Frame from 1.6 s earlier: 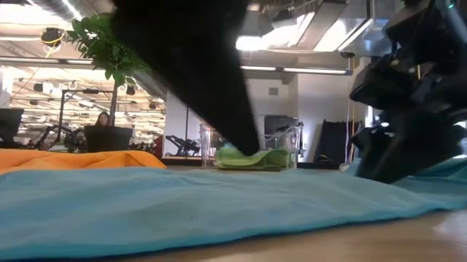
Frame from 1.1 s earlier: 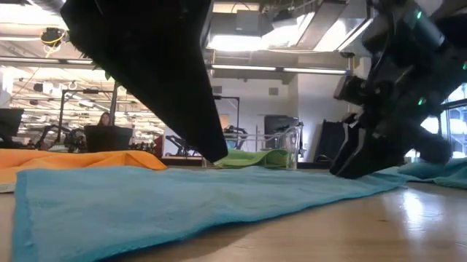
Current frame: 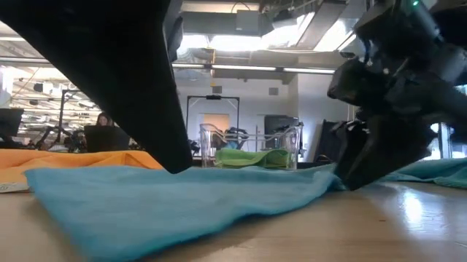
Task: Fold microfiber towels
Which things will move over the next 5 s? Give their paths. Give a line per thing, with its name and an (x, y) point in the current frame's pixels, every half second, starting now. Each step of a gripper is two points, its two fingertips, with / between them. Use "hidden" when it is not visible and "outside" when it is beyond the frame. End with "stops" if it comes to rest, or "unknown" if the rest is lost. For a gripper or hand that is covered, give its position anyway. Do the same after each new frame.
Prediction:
blue microfiber towel: (169, 201) (230, 203) (292, 206) (328, 208) (321, 213) (297, 217) (292, 217) (297, 214) (298, 209) stops
robot's left gripper: (188, 169)/(189, 169) (226, 231)/(227, 231) (357, 230)/(359, 231) (200, 175)/(200, 175) (186, 223)/(186, 224) outside outside (149, 261)/(148, 261) (227, 225)/(228, 227) (286, 199)/(290, 200) (304, 161)/(307, 161)
robot's right gripper: (374, 213)/(355, 208) (445, 197)/(418, 193) (425, 168)/(403, 169) (415, 199)/(386, 197) outside (368, 156)/(354, 150) (289, 166)/(284, 165) (263, 190)/(260, 185) (252, 181)/(250, 175) (304, 172)/(296, 168) (358, 156)/(345, 156)

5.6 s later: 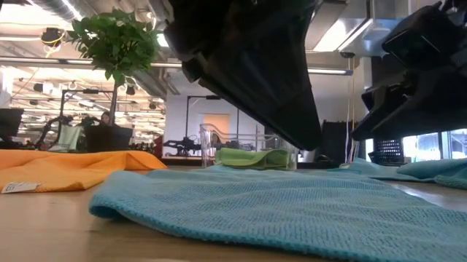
blue microfiber towel: (296, 207) (296, 207) (296, 207) (296, 207) (296, 207) (296, 207) (300, 207) (320, 202) (339, 196) stops
robot's left gripper: (312, 144)/(315, 145) (318, 138)/(321, 139) (322, 133)/(325, 134) (321, 133)/(324, 134) (306, 137)/(309, 139) (284, 121)/(286, 122) (277, 76)/(278, 77) (259, 94)/(261, 95) (227, 118)/(227, 119) (329, 131)/(350, 146) (349, 193)/(367, 233)
robot's right gripper: (374, 137)/(354, 138) (389, 136)/(363, 139) (396, 131)/(366, 136) (397, 147)/(367, 150) (435, 180)/(390, 179) (464, 216)/(402, 206) (448, 181)/(388, 180) outside/(428, 223) (463, 152)/(418, 152) outside outside

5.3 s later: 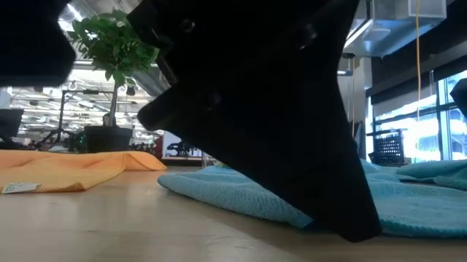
blue microfiber towel: (339, 197) (339, 197) (339, 197) (339, 197) (339, 197) (338, 199) (337, 199) (338, 198) (339, 194) (340, 188) (340, 182)
robot's left gripper: (347, 193)/(366, 232) (332, 175)/(352, 202) (342, 191)/(346, 195) (346, 206)/(348, 208) (341, 223)/(353, 237) (307, 227)/(314, 242) (303, 222)/(311, 239) (310, 222)/(312, 225) (345, 174)/(346, 174) (344, 151)/(344, 151) (343, 149)/(343, 150)
robot's right gripper: outside outside outside outside outside outside outside outside outside/(412, 158) (459, 152)/(390, 143) (356, 149)/(330, 140)

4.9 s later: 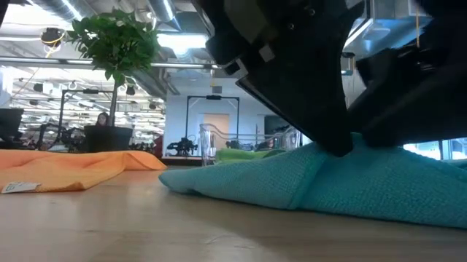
blue microfiber towel: (340, 183) (340, 181) (339, 181) (337, 181) (338, 175) (338, 169) (335, 157) (332, 149) (332, 149) (332, 152) (332, 153)
robot's left gripper: (343, 150)/(343, 150) (343, 148)/(343, 148) (316, 156)/(319, 159) (257, 170)/(257, 172) (332, 101)/(336, 101) (315, 106)/(331, 112) (293, 116)/(305, 123) (283, 113)/(296, 120) (270, 112)/(281, 120) (221, 123)/(226, 133) (197, 125)/(203, 135)
robot's right gripper: (369, 141)/(338, 134) (348, 168)/(331, 157) (347, 169)/(346, 168) (351, 178)/(350, 177) (339, 165)/(338, 165) (321, 138)/(321, 138) (308, 127)/(307, 127) (291, 88)/(291, 88) (299, 104)/(298, 103) (305, 113)/(305, 112) (306, 115)/(306, 114)

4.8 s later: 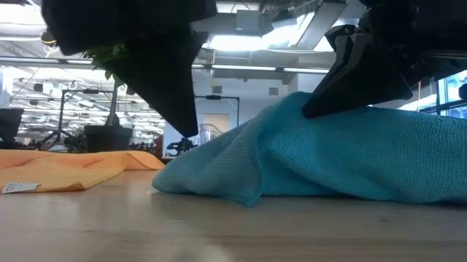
blue microfiber towel: (332, 153) (332, 152) (332, 151) (332, 151) (332, 151) (331, 152) (318, 155) (319, 169) (315, 194) (306, 207) (306, 207)
robot's left gripper: (191, 124)/(194, 135) (263, 83)/(284, 79) (271, 116)/(300, 118) (256, 126)/(283, 129) (228, 140)/(246, 147) (225, 147)/(226, 148) (183, 128)/(183, 128) (119, 64)/(119, 64) (132, 0)/outside (101, 158)/(39, 193) (142, 156)/(73, 201)
robot's right gripper: (306, 114)/(306, 114) (304, 113)/(303, 112) (299, 107)/(299, 107) (300, 108)/(300, 107) (300, 108)/(300, 108) (301, 109)/(300, 108) (309, 118)/(308, 117) (450, 152)/(444, 152) outside outside outside

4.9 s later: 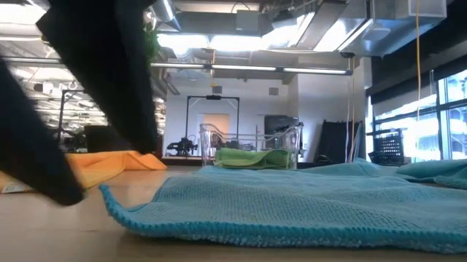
blue microfiber towel: (306, 207) (306, 207) (306, 208) (300, 195) (292, 179) (286, 120) (315, 167) (317, 178) (315, 173) stops
robot's left gripper: (148, 153)/(81, 200) (155, 190)/(100, 239) (146, 222)/(127, 241) (142, 235)/(141, 235) (132, 127)/(131, 127) outside (198, 110)/(198, 110) (197, 148)/(197, 148) (191, 139)/(191, 139) (193, 145)/(193, 145) (191, 144)/(190, 148)
robot's right gripper: outside outside outside outside outside outside (412, 123)/(410, 122) (390, 154)/(389, 153) (374, 143)/(373, 142) (370, 146)/(369, 144) (369, 146)/(368, 144)

